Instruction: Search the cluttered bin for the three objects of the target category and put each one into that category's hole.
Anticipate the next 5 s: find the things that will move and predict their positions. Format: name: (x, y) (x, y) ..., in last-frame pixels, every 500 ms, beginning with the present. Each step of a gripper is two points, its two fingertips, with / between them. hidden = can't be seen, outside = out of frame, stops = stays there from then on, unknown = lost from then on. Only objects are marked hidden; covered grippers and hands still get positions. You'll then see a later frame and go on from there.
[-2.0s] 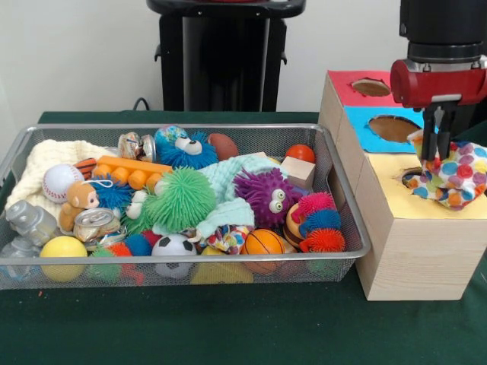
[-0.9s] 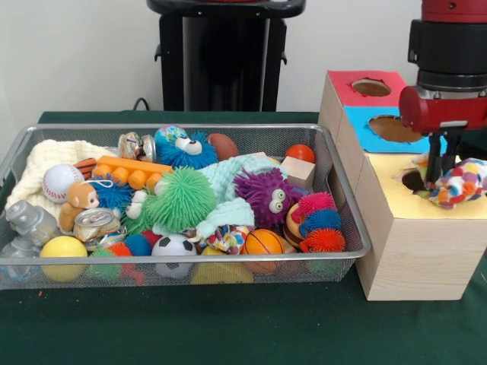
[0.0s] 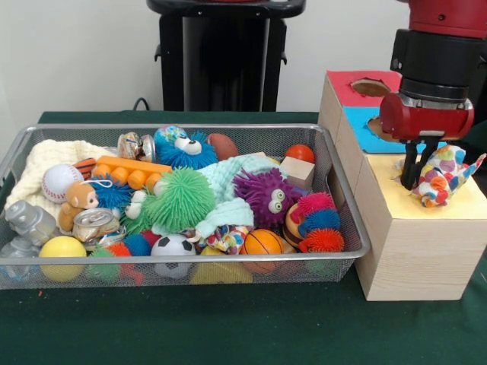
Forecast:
gripper: (409, 189)/(409, 189) (407, 197)/(407, 197) (422, 199)/(404, 199) (422, 199)/(404, 199) (422, 192)/(404, 192) (423, 163)/(402, 163) (419, 131)/(390, 130) (421, 124)/(390, 123) (429, 106)/(397, 104) (441, 85)/(407, 84) (420, 88)/(383, 87)

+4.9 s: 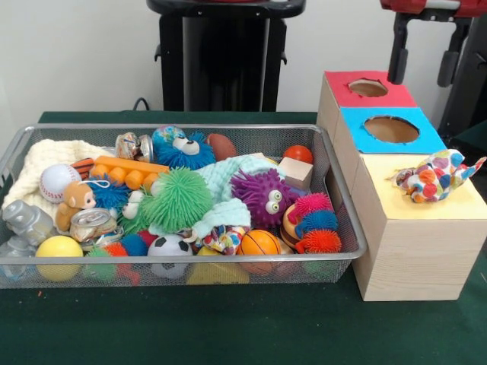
gripper: (434, 84)/(399, 83) (397, 94)/(358, 93) (357, 112)/(315, 110) (348, 120)/(306, 118) (332, 132)/(290, 130) (303, 153)/(260, 152) (271, 182)/(229, 182) (247, 214)/(205, 214) (242, 235)/(201, 235) (258, 235)/(221, 237) (272, 228)/(238, 231)

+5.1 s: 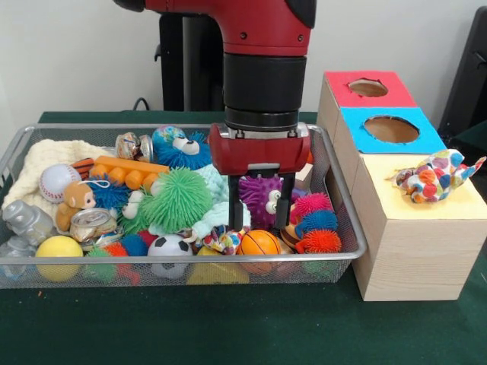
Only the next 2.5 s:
gripper: (273, 228)/(240, 231) (267, 237)/(235, 240) (257, 241)/(227, 244) (252, 241)/(223, 244) (242, 236)/(214, 240) (239, 240)/(211, 243)

